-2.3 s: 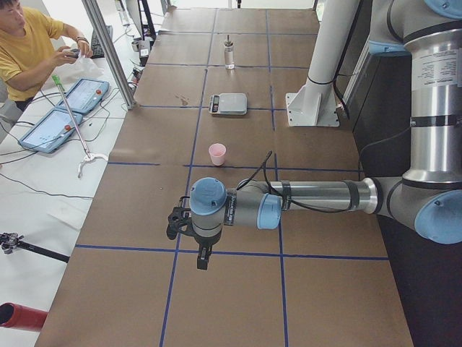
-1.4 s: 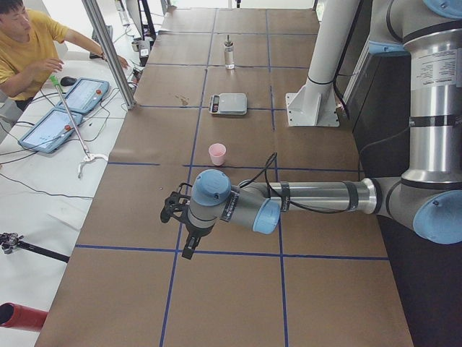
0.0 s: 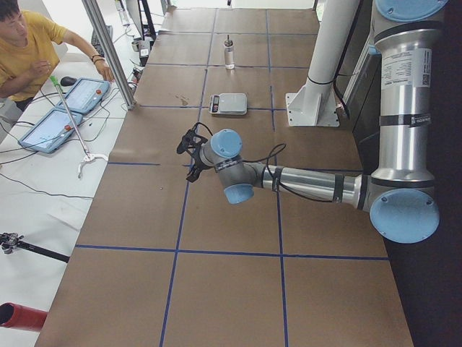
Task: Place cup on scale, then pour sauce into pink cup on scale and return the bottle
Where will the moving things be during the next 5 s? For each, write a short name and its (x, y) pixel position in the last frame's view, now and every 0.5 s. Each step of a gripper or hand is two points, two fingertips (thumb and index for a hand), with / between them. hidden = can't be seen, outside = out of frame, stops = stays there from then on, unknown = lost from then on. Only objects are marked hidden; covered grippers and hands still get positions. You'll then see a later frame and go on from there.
pink cup: hidden hidden (217, 154) (217, 154) (217, 153) (215, 149) (214, 127) (213, 105) (217, 94) (223, 92) (225, 94)
hand on the left: (47, 63)/(50, 67) (48, 69)/(50, 73) (49, 74)/(51, 78) stops
hand on the right: (104, 77)/(110, 81) (101, 76)/(106, 79) (98, 74)/(104, 77) (112, 66)/(119, 69) (122, 61)/(130, 63) (104, 71)/(112, 74) (103, 69)/(111, 72) (102, 67)/(110, 70) (100, 67)/(107, 70) (97, 60)/(104, 63) (94, 47)/(101, 49)
robot's left gripper: (189, 177)/(201, 158) (209, 159)/(214, 141) (206, 161)/(209, 148) (210, 161)/(212, 150) (213, 161)/(215, 153) (214, 154)/(214, 153) (209, 135)/(209, 135) (206, 105)/(206, 104) (218, 95)/(218, 95) (223, 95)/(223, 95) (225, 96)/(225, 96)

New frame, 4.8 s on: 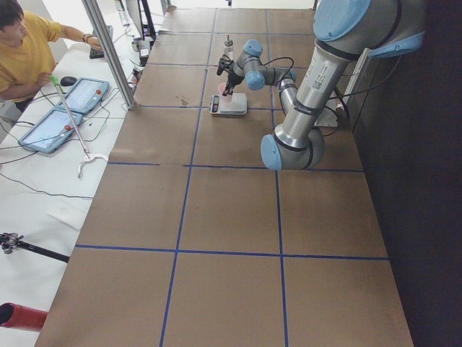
hand on the right: (95, 48)/(102, 50) (94, 45)/(100, 49) (94, 43)/(98, 48) (93, 48)/(96, 52) (90, 59)/(95, 62) (88, 70)/(94, 72) (89, 70)/(96, 72) (92, 65)/(98, 68) (93, 61)/(99, 65) (90, 59)/(96, 63) (86, 56)/(93, 60)
robot's left gripper: (225, 95)/(225, 95) (225, 96)/(225, 96) (225, 99)/(226, 94) (227, 98)/(230, 85) (210, 102)/(216, 90) (170, 137)/(186, 128) (161, 212)/(178, 196) (189, 248)/(198, 223) (199, 245)/(206, 219) stops
robot's right gripper: (232, 8)/(229, 4) (232, 9)/(229, 4) (232, 8)/(229, 4) (232, 8)/(229, 4) (232, 8)/(229, 3) (230, 5)/(228, 1) (230, 6)/(229, 3) (235, 16)/(234, 13) (243, 29)/(244, 24) (246, 42)/(246, 36) (242, 55)/(242, 49)

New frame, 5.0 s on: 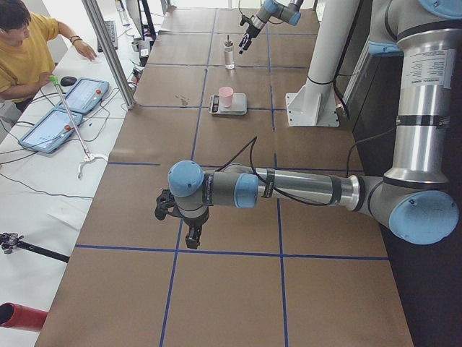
clear glass sauce bottle: (229, 54) (229, 54) (229, 54) (229, 54) (229, 54) (229, 54) (229, 54) (228, 51) (226, 45) (225, 42) (223, 44)
reacher tool with green handle: (76, 127) (76, 127) (76, 127) (76, 127) (76, 127) (76, 127) (76, 127) (70, 122) (62, 114) (43, 69) (37, 50)
hand on the left: (51, 74)/(53, 77) (51, 74)/(53, 77) (51, 74)/(53, 77) (51, 74)/(53, 77) (51, 74)/(53, 77) (47, 73)/(50, 77) (42, 72)/(45, 76) (37, 70)/(41, 75) (34, 68)/(37, 74) outside outside
hand on the right: (87, 56)/(93, 61) (83, 53)/(89, 57) (79, 49)/(86, 54) (77, 51)/(84, 56) (74, 53)/(82, 58) (72, 48)/(79, 54) (70, 40)/(75, 44) (60, 47)/(64, 52) (45, 63)/(49, 68) (26, 62)/(23, 67) (17, 64)/(12, 69)
robot's right gripper: (242, 55)/(242, 48) (239, 60)/(239, 53) (238, 61)/(237, 54) (235, 65)/(235, 58) (233, 64)/(233, 56) (232, 62)/(232, 54) (231, 61)/(231, 53) (228, 57)/(228, 52) (226, 50)/(226, 46) (225, 45)/(225, 40) (225, 48)/(223, 41)

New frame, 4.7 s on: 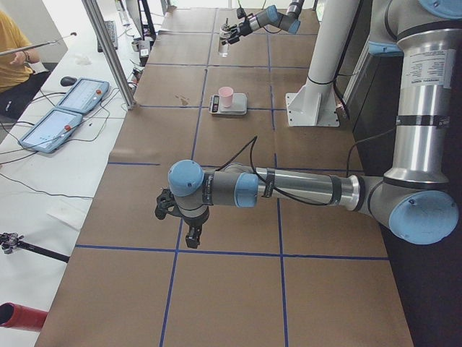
clear glass sauce bottle: (224, 40) (222, 47) (220, 53) (218, 59) (217, 61) stops
reacher tool with green handle: (35, 46) (39, 52) (43, 58) (47, 64) (49, 64) (50, 64) (52, 64) (50, 66) (48, 68) (46, 67) (43, 66)
hand on the right: (18, 59)/(11, 64) (17, 67)/(13, 72) (16, 75)/(16, 81) (15, 84)/(19, 89) (20, 87)/(23, 93) (24, 90)/(27, 96) (29, 94)/(31, 99) (29, 94)/(32, 99) (27, 95)/(30, 100) (21, 98)/(24, 103) (14, 102)/(19, 107)
robot's right gripper: (224, 45)/(224, 40) (224, 52)/(222, 44) (220, 63)/(218, 53) (219, 69)/(216, 58) (219, 67)/(215, 56) (216, 71)/(213, 61) (216, 72)/(213, 63) (217, 71)/(214, 62) stops

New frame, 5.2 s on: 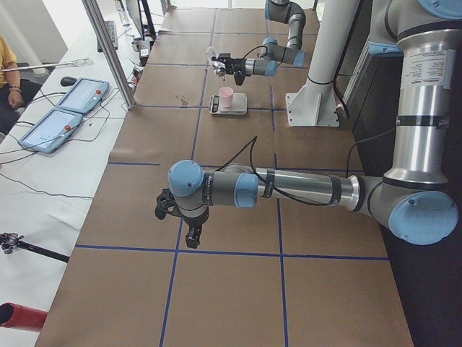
clear glass sauce bottle: (216, 63) (216, 63) (216, 63) (216, 63) (218, 61) (220, 60) (223, 58) (228, 55) stops
reacher tool with green handle: (42, 66) (39, 62) (39, 64) (40, 66) (38, 65) (36, 63) (36, 62) (44, 59) (49, 62) stops
hand on the right: (11, 103)/(16, 108) (13, 102)/(18, 107) (17, 100)/(22, 104) stops
robot's right gripper: (217, 68)/(214, 61) (217, 68)/(214, 60) (216, 68)/(214, 60) (216, 70)/(214, 60) (217, 72)/(215, 61) (220, 71)/(217, 60) (222, 65)/(221, 58) (228, 60)/(227, 55) stops

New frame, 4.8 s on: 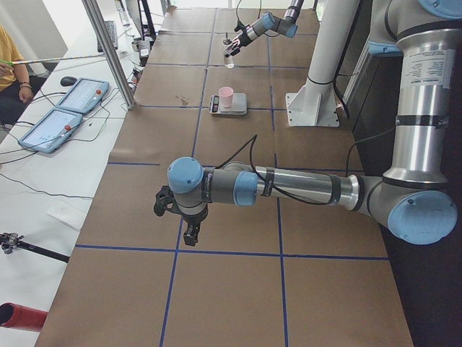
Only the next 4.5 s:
reacher tool with green handle: (54, 60) (49, 64) (47, 67) (49, 67) (45, 61) (41, 56) (42, 61) (43, 70) (41, 67) (40, 63)
robot's right gripper: (228, 58)/(229, 53) (230, 60)/(230, 54) (230, 60)/(231, 55) (231, 61)/(231, 55) (231, 61)/(232, 56) (231, 62)/(232, 55) (232, 63)/(233, 55) (235, 64)/(235, 56) (240, 64)/(240, 55) (246, 57)/(245, 48)

